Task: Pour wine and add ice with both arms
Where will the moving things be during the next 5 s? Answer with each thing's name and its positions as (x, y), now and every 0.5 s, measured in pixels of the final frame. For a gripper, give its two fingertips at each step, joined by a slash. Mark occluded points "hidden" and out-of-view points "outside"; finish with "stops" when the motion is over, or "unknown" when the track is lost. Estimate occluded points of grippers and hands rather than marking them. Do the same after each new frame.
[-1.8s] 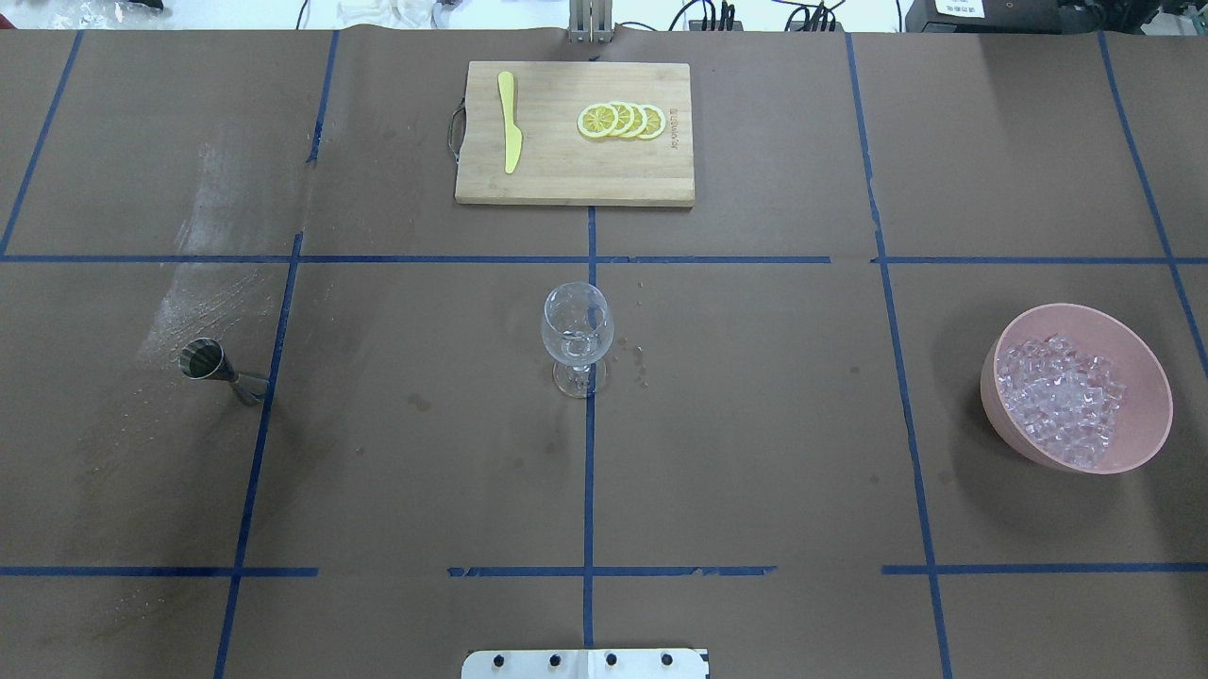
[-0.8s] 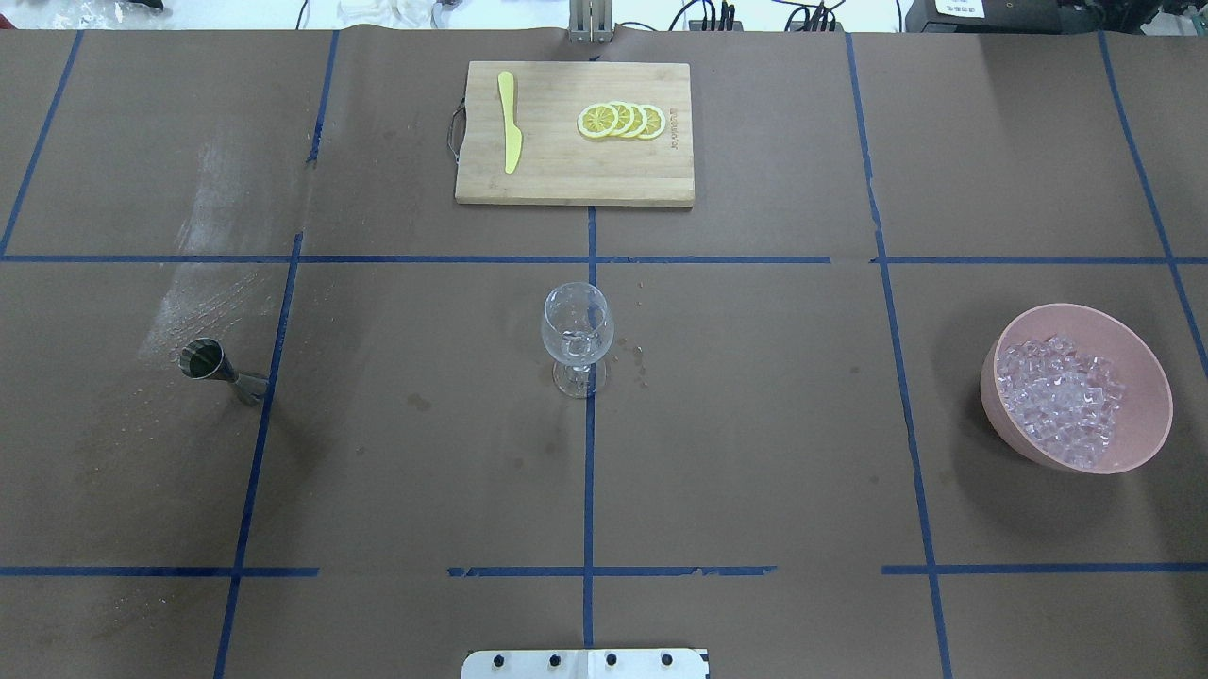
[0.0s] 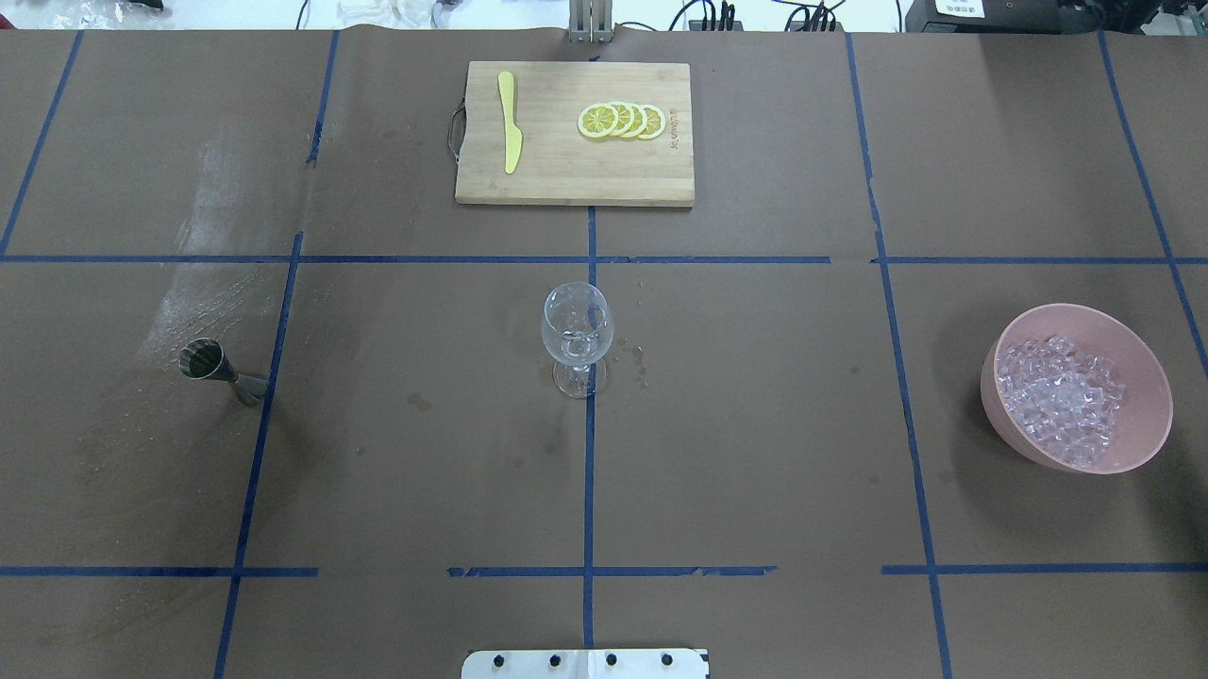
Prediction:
robot's left gripper: outside outside/(20, 177) (57, 204)/(127, 236) (113, 273)/(189, 292) (150, 329)/(226, 344) (176, 355)/(250, 369) (186, 364)/(256, 376) (201, 362)/(250, 371) (224, 364)/(259, 371) stops

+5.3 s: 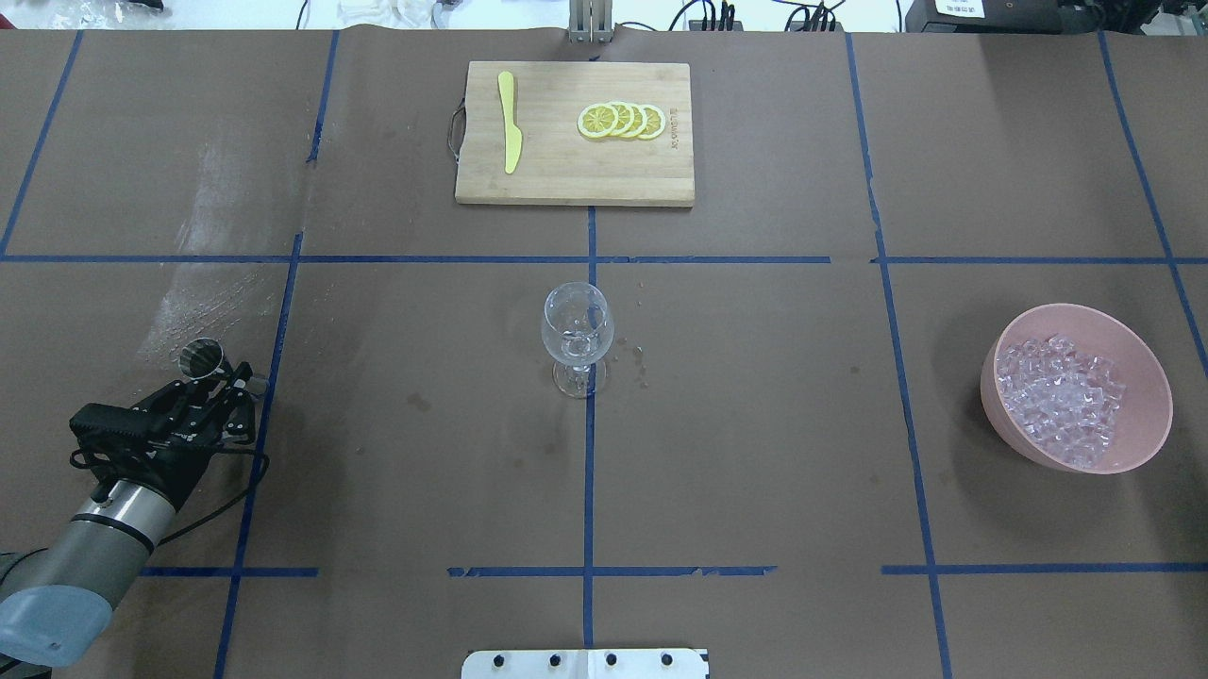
steel jigger: (223, 372) (217, 364) (221, 355) (265, 347) (340, 338) (421, 326) (475, 311) (489, 295) (503, 278) (495, 267) (485, 257)
robot's left gripper: (223, 363)/(252, 367) (228, 359)/(243, 361) (225, 346)/(242, 348) (269, 329)/(285, 336) (348, 320)/(365, 330) (427, 310)/(443, 321) (487, 300)/(503, 311) (501, 279)/(516, 291) (493, 261)/(505, 274) (484, 244)/(494, 258) (477, 230)/(484, 245)

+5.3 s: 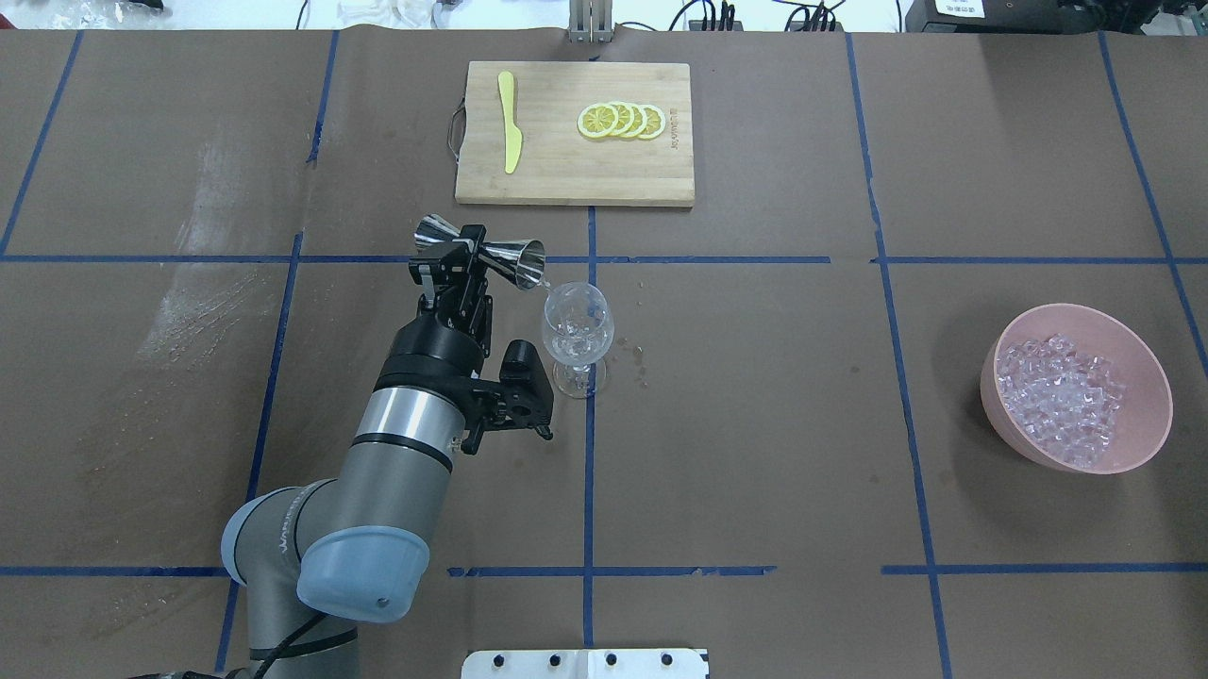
steel jigger: (479, 251) (479, 239) (481, 230) (487, 237) (477, 230) (441, 253) (400, 281) (312, 312) (235, 327) (212, 337) (213, 348)
robot's left gripper: (478, 225)/(484, 240) (480, 213)/(483, 227) (480, 203)/(481, 217) (484, 212)/(488, 226) (468, 201)/(477, 215) (488, 233)/(504, 247) (423, 270)/(441, 279) (325, 306)/(342, 309) (237, 321)/(253, 322) (215, 329)/(232, 329) (217, 341)/(233, 342)

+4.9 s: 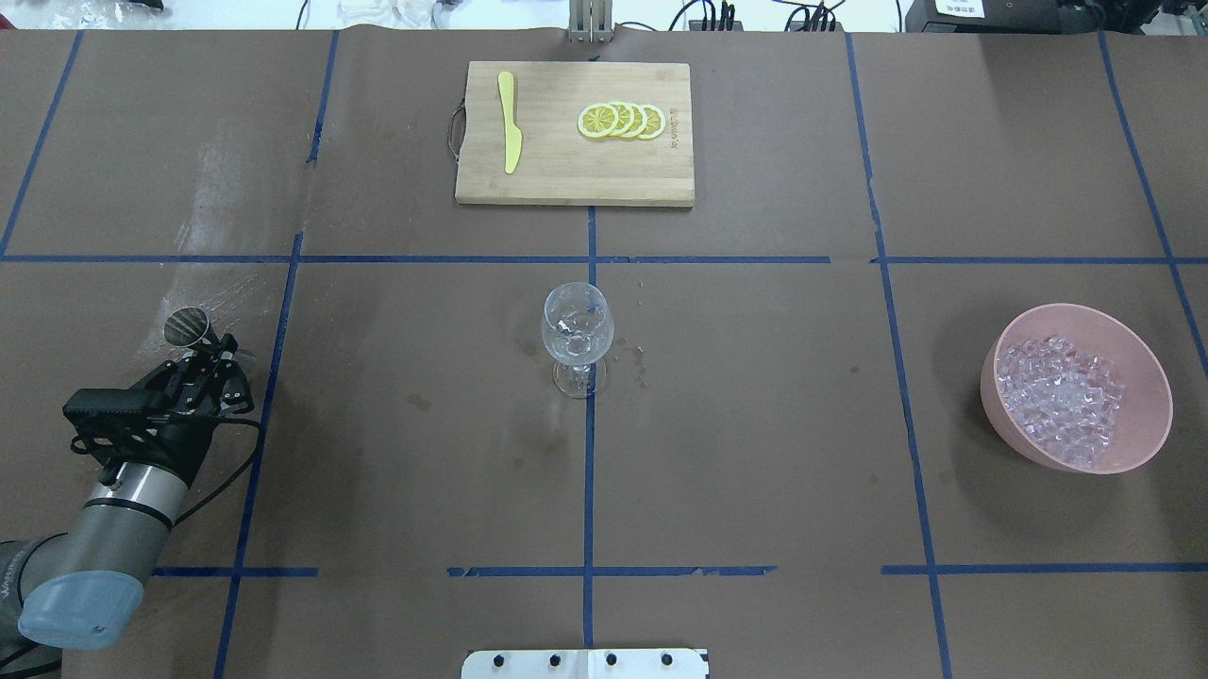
steel jigger: (211, 345) (217, 354) (219, 361) (221, 367) stops
robot's left gripper: (215, 338)/(232, 338) (222, 350)/(238, 350) (230, 359)/(246, 360) (214, 363)/(261, 364) (188, 353)/(259, 353) (166, 330)/(238, 328) (152, 292)/(231, 302) (104, 192)/(182, 223) outside/(8, 120) outside outside

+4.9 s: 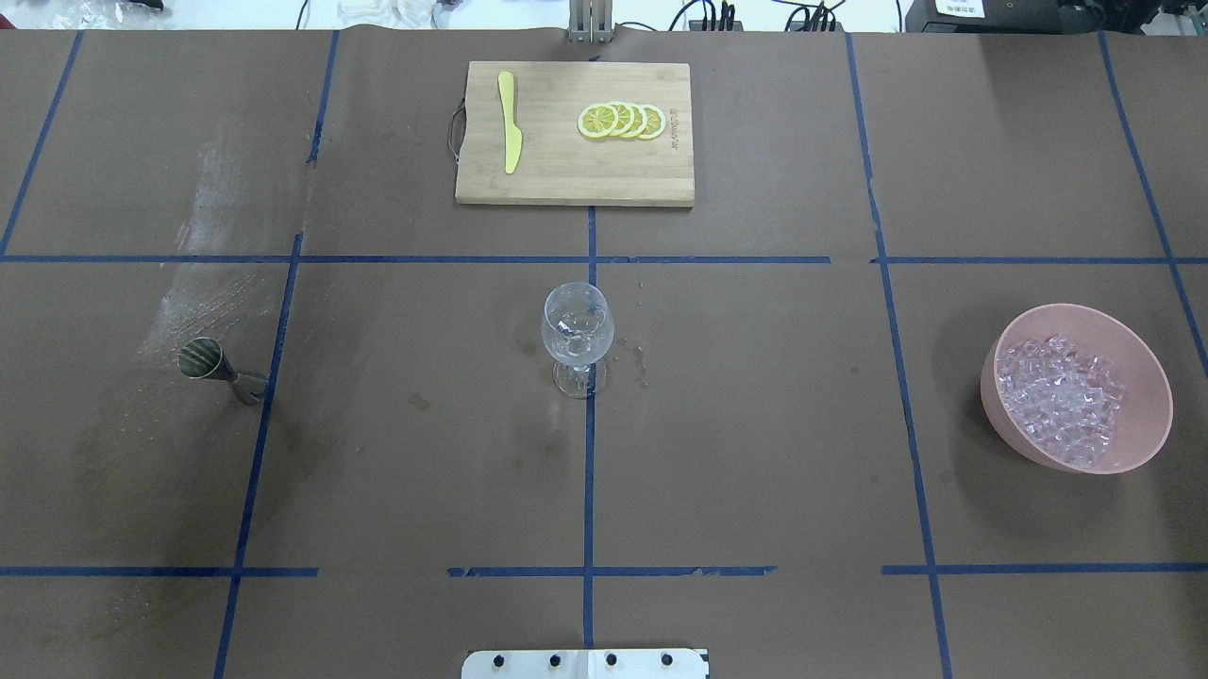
clear ice cube: (1053, 402) (1053, 402) (1053, 402) (1053, 402) (1053, 402) (1053, 402) (1053, 402) (1053, 402) (1053, 400) (1022, 367) (936, 323)
robot's right gripper: outside outside outside (1145, 333)/outside (1045, 369)/(1112, 364) (1043, 390)/(1093, 385) (1051, 397)/(1094, 392) (1049, 402)/(1087, 397) (1051, 398)/(1071, 395) (1033, 374)/(1052, 371) (918, 318)/(940, 315)

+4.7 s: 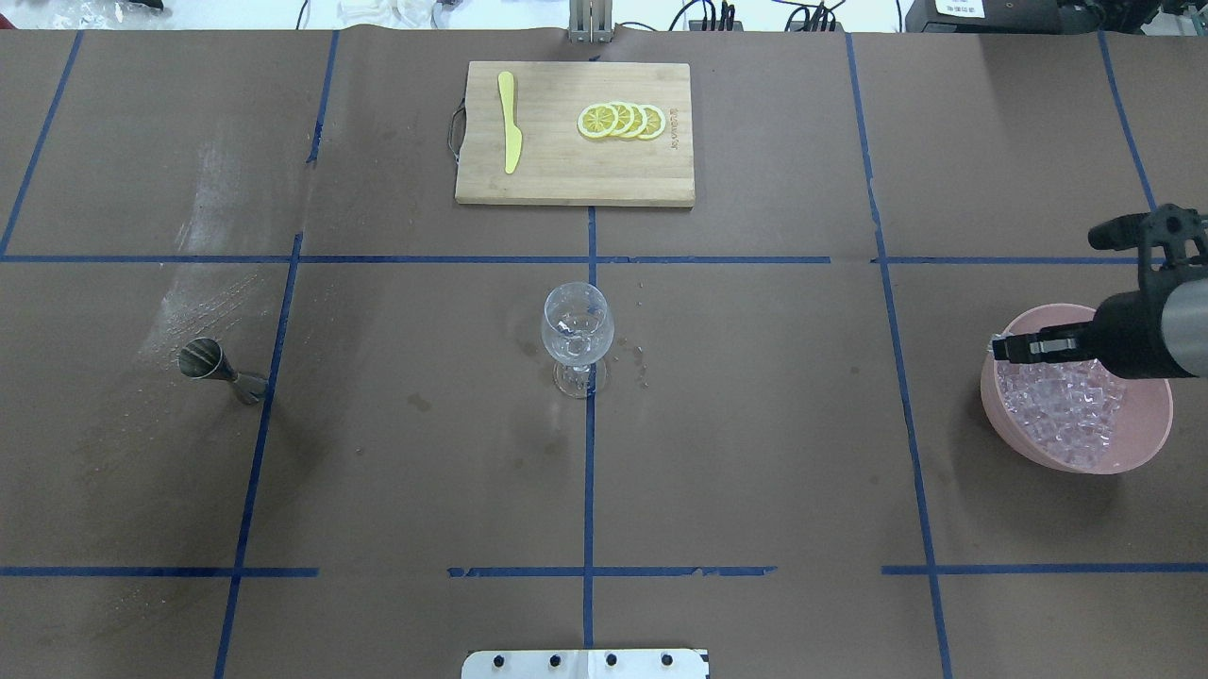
clear ice cube: (995, 347) (893, 305) (699, 289) hidden hidden hidden hidden hidden (578, 338) stops
robot's right gripper: (995, 351)/(1015, 348) (848, 300)/(871, 297) (678, 286)/(704, 285) (595, 303)/(621, 301) (562, 319)/(588, 318) (553, 306)/(579, 304) (559, 307)/(587, 305) (539, 310)/(619, 304) (597, 266)/(688, 262) (848, 208)/(931, 187) (1150, 235)/outside

